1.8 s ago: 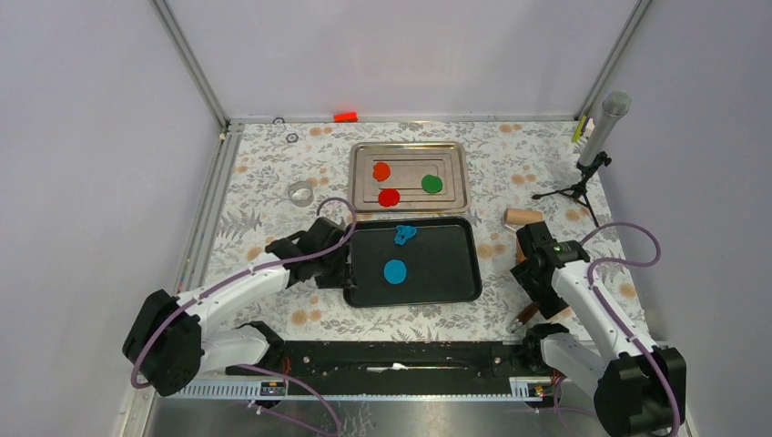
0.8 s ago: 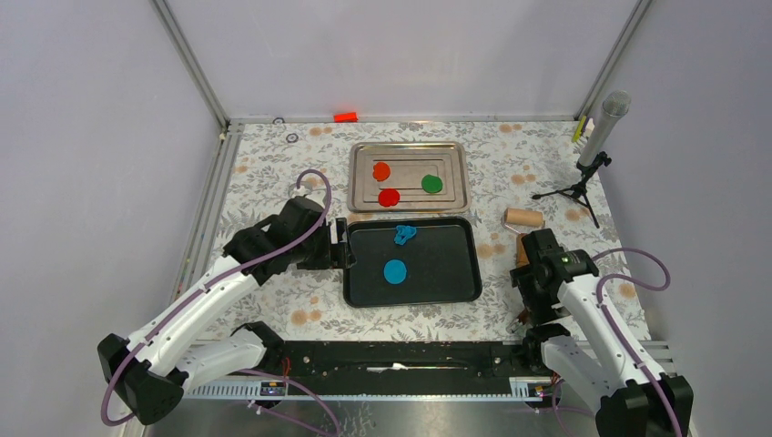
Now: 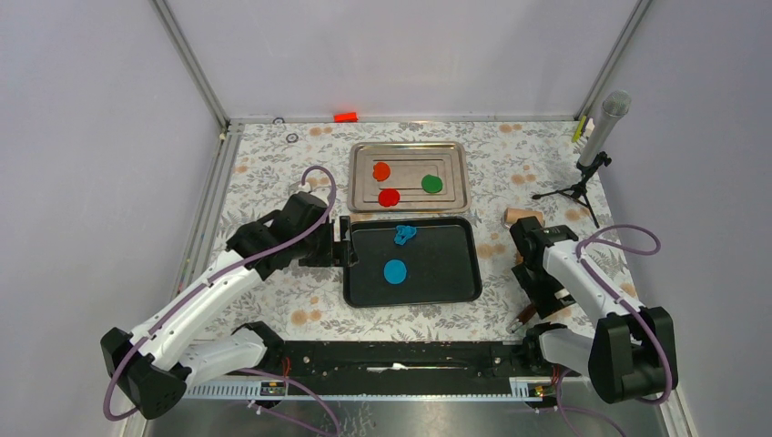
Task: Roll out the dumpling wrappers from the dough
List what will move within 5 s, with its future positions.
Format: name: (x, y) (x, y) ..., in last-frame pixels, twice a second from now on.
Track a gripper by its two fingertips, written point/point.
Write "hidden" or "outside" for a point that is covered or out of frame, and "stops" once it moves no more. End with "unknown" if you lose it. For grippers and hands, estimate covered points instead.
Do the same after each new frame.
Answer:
metal spatula with wooden handle: (543, 308) (539, 304) (537, 297) (536, 275) (513, 241) (442, 224) (413, 229) (414, 234) (414, 231) (404, 225) (406, 215)
robot's left gripper: (328, 258)/(356, 258) (328, 258)/(356, 258) (328, 258)/(356, 258) (328, 258)/(356, 258) (325, 227)/(354, 226) (356, 219)/(386, 220) (373, 210)/(403, 207) (389, 209)/(401, 208) (397, 208)/(397, 208) (375, 205)/(375, 205) (371, 193)/(372, 192)
robot's right gripper: (526, 288)/(544, 317) (507, 287)/(525, 314) (507, 284)/(521, 309) (516, 291)/(519, 298) (489, 259)/(494, 265) (434, 244)/(440, 242) (419, 256)/(425, 252) (421, 261)/(427, 257) (419, 264)/(444, 247) (427, 232)/(449, 228) (426, 228)/(437, 230)

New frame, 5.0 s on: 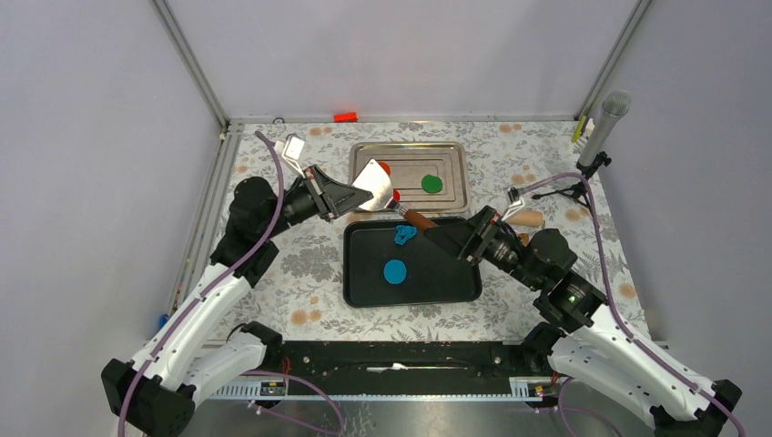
metal spatula with wooden handle: (407, 214) (407, 214) (407, 214) (405, 214) (403, 215) (401, 215) (403, 216) (416, 221) (441, 249) (456, 273) (444, 270)
robot's left gripper: (371, 192)/(372, 192) (372, 193)/(372, 193) (371, 192)/(371, 192) (369, 194)/(369, 194) (367, 195)/(368, 195) (367, 195)/(367, 195) (367, 194)/(367, 194) (349, 205)/(368, 197) (327, 236)/(353, 225) (320, 264)/(349, 253) (323, 277)/(353, 266)
robot's right gripper: (425, 229)/(435, 232) (417, 225)/(422, 229) (417, 223)/(420, 226) (415, 223)/(418, 226) (414, 223)/(416, 226) (412, 224)/(415, 227) (411, 225)/(413, 227) (423, 231)/(428, 234) (452, 253)/(460, 253) (458, 272)/(467, 272) (449, 265)/(458, 266)

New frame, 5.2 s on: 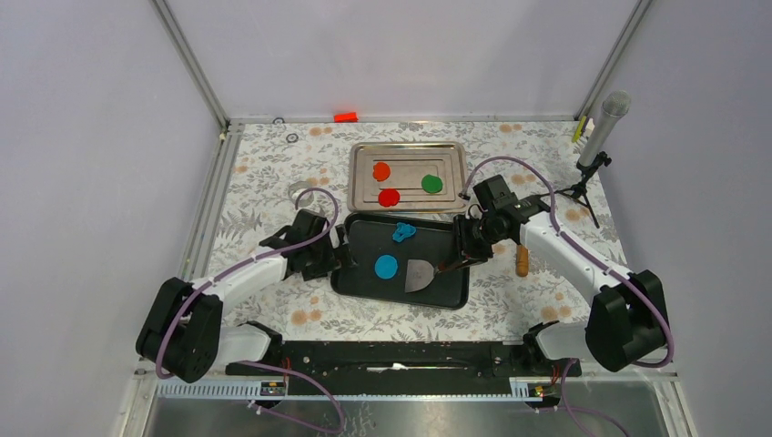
robot's left gripper: (326, 272)/(356, 262) (333, 267)/(355, 260) (339, 264)/(347, 262) (345, 264)/(347, 264) (348, 268)/(349, 268) (346, 280)/(347, 280) stops

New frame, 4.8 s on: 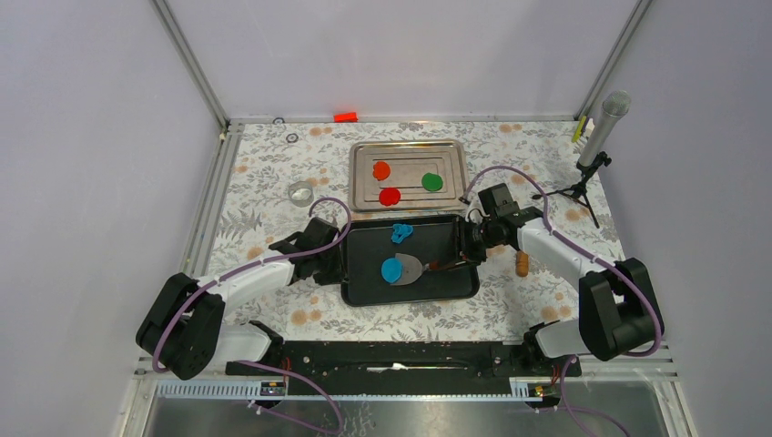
metal spatula with wooden handle: (429, 266) (426, 267) (425, 267) (426, 268) (423, 269) (425, 269) (429, 270) (430, 252) (425, 218) (421, 182) (425, 157)
blue dough disc: (391, 270) (390, 270) (389, 272) (391, 273) (386, 273) (389, 274) (393, 275) (392, 255) (388, 220) (388, 184) (396, 161)
robot's left gripper: (346, 280)/(347, 280) (346, 281)/(347, 280) (346, 282)/(347, 282) (346, 282)/(347, 282) (346, 282)/(347, 282) (344, 284)/(345, 283) (334, 287)/(346, 285) (326, 273)/(349, 269) (319, 270)/(346, 267) (310, 266)/(337, 261) (310, 265)/(337, 259)
robot's right gripper: (439, 265)/(446, 267) (436, 266)/(443, 267) (437, 267)/(444, 268) (438, 266)/(445, 267) (432, 268)/(438, 270) (434, 269)/(440, 270) (438, 268)/(445, 269) (439, 255)/(447, 256) (434, 216)/(441, 218) (430, 181)/(437, 183) (428, 151)/(435, 153)

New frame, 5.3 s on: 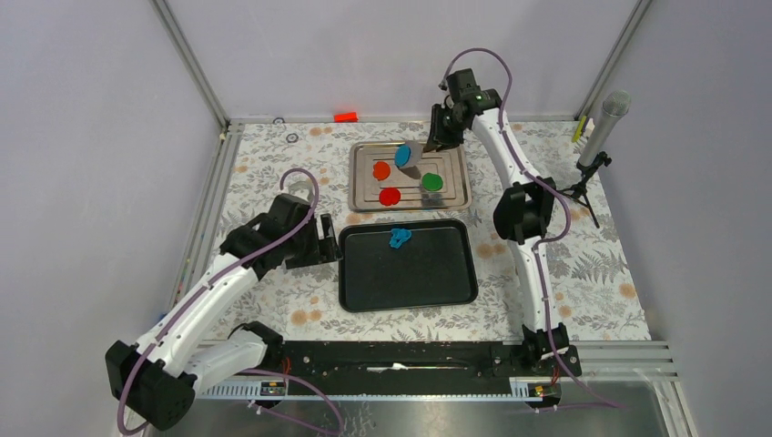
blue dough disc: (403, 156) (403, 154) (403, 153) (407, 163) (408, 170) (403, 163) (407, 160) (411, 167) (406, 157) (402, 167) (401, 172)
robot's left gripper: (313, 260)/(340, 255) (314, 259)/(341, 255) (315, 261)/(341, 256) (314, 263)/(341, 258) (314, 264)/(341, 259) (316, 265)/(342, 260) (317, 265)/(343, 260) (320, 260)/(347, 255) (340, 233)/(363, 227) (394, 172)/(403, 165) (409, 166)/(415, 158)
robot's right gripper: (428, 148)/(436, 149) (430, 152)/(438, 152) (423, 159)/(432, 158) (427, 161)/(436, 159) (426, 151)/(435, 149) (425, 162)/(433, 160) (428, 166)/(437, 165) (431, 157)/(440, 156) (429, 148)/(438, 147) (424, 162)/(433, 162) (424, 163)/(432, 162)

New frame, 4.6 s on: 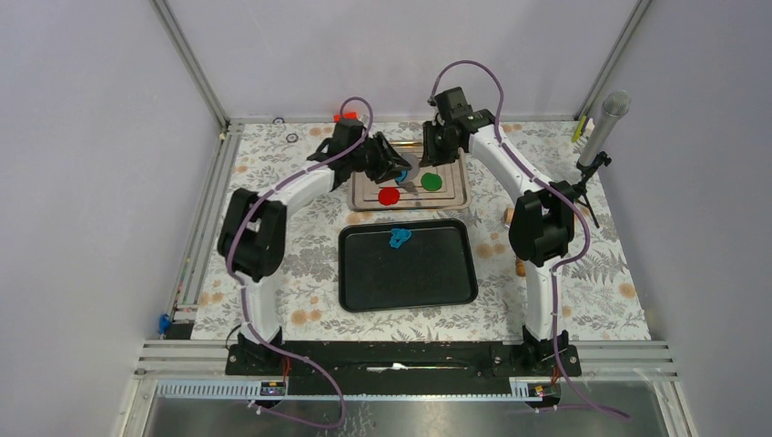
metal spatula with wooden handle: (427, 158) (427, 159) (427, 160) (427, 161) (429, 159) (431, 158) (434, 156) (442, 152) (450, 148) (460, 146) (485, 146)
robot's left gripper: (402, 172)/(410, 165) (409, 161)/(415, 153) (411, 163)/(416, 154) (412, 157)/(417, 148) (409, 161)/(414, 153) (409, 162)/(414, 153) (409, 161)/(415, 153) (409, 162)/(415, 153) (409, 163)/(415, 154) (400, 162)/(408, 152) (369, 184)/(384, 173)
robot's right gripper: (424, 163)/(433, 163) (424, 163)/(432, 163) (424, 163)/(433, 163) (425, 163)/(433, 163) (426, 163)/(434, 163) (428, 162)/(437, 162) (430, 162)/(438, 162) (437, 160)/(445, 160) (448, 155)/(457, 155) (455, 152)/(464, 152) (481, 155)/(491, 157)

